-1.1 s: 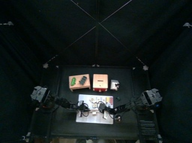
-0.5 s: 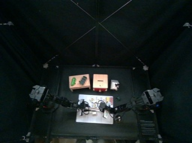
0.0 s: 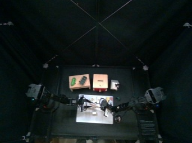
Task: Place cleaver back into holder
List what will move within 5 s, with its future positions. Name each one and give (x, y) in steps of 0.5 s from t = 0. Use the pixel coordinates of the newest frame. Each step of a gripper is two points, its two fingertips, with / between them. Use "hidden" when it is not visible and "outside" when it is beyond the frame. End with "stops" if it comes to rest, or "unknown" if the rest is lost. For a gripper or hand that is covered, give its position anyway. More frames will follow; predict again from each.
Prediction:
toy cleaver: (97, 107) (100, 103) (107, 94) (115, 87) (117, 85) (115, 84) (115, 84) (115, 84) (115, 84) (114, 84) (113, 84)
left gripper: (92, 102)/(91, 107) (91, 97)/(91, 100) (91, 98)/(91, 98) stops
right gripper: (100, 109)/(100, 107) (103, 106)/(104, 105) (110, 99)/(111, 97) (116, 91)/(118, 90) (117, 88)/(119, 87) (114, 87)/(116, 85) (115, 86)/(116, 85) (115, 86)/(116, 85) (114, 86)/(115, 84) (114, 85)/(115, 84) (113, 85)/(114, 83)

